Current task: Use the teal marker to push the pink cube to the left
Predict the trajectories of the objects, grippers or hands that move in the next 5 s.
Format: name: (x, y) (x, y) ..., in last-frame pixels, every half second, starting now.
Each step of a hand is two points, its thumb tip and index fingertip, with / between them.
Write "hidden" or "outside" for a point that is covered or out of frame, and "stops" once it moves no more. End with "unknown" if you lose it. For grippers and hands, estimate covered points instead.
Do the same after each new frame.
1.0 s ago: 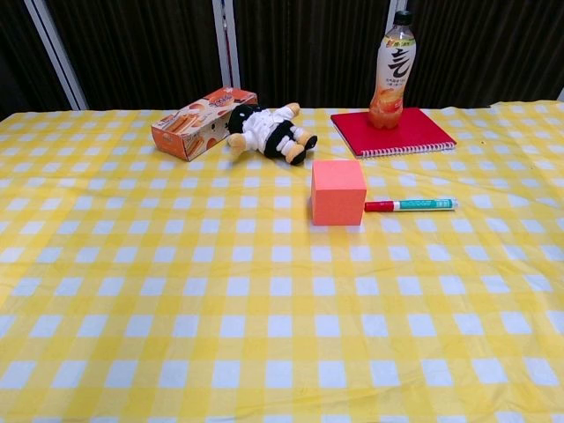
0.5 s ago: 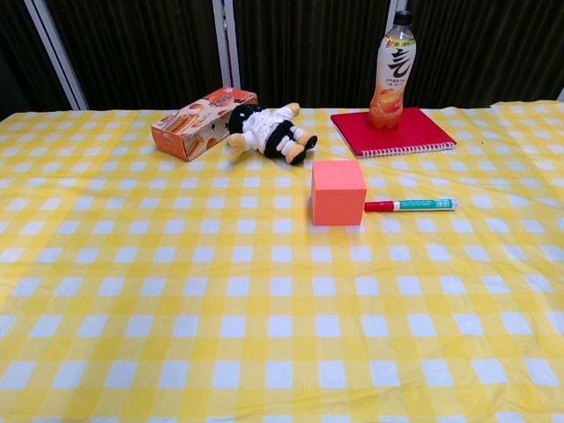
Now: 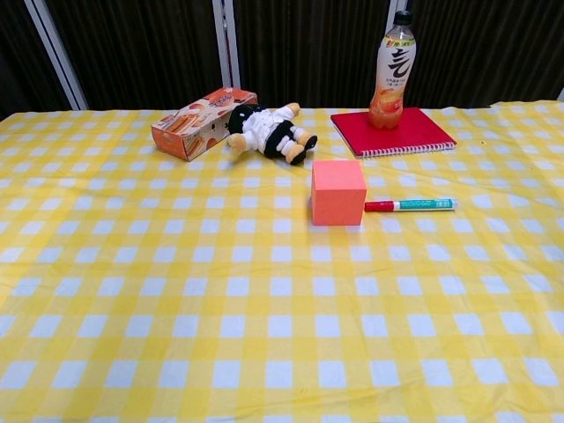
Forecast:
teal marker with red cap: (412, 205) (412, 205) (412, 205) (412, 205) (412, 205) (412, 208) (410, 200) (423, 184) (416, 185) (375, 191) (356, 190)
pink cube: (338, 192) (338, 192) (338, 192) (338, 192) (338, 192) (338, 192) (338, 192) (338, 192) (333, 192) (310, 192) (289, 193)
five-fingered robot hand: outside (524, 195)/(493, 116) (456, 195)/(431, 130) (411, 205)/(393, 167) (401, 214)/(389, 184) (392, 215)/(386, 200) (389, 203)/(385, 196) (403, 186)/(398, 179) (395, 187)/(391, 179) (355, 192)/(351, 183) (338, 189)/(334, 179)

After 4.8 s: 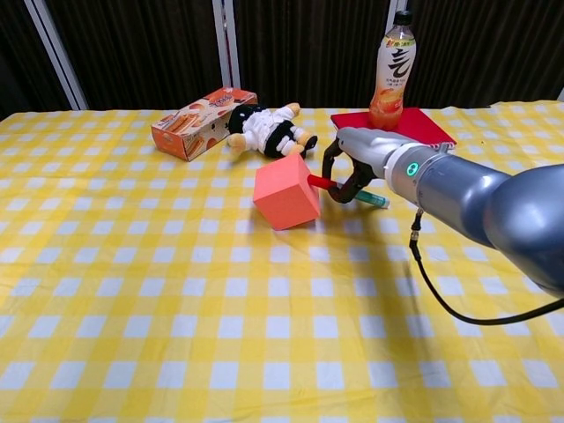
teal marker with red cap: (348, 191) (367, 188) (364, 189) (329, 197) (319, 204) (320, 203) (308, 203) (266, 211) (278, 197) (364, 171) (440, 180)
pink cube: (286, 191) (292, 195) (287, 199) (260, 206) (239, 213) (240, 213) (229, 216) (185, 230) (176, 233) stops
five-fingered robot hand: (330, 189)/(326, 180) (350, 188)/(345, 178) (346, 190)/(342, 180) (311, 200)/(305, 191) (301, 208)/(294, 199) (301, 207)/(296, 198) (290, 209)/(286, 200) (250, 217)/(247, 208) (260, 204)/(256, 195) (347, 177)/(341, 168) (423, 186)/(417, 177)

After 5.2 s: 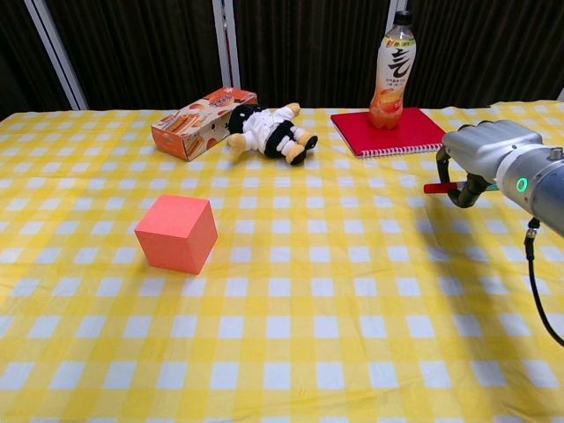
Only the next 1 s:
teal marker with red cap: (470, 187) (480, 211) (480, 211)
five-fingered robot hand: (452, 193)/(446, 184) (471, 199)/(456, 176) (510, 174)/(484, 136)

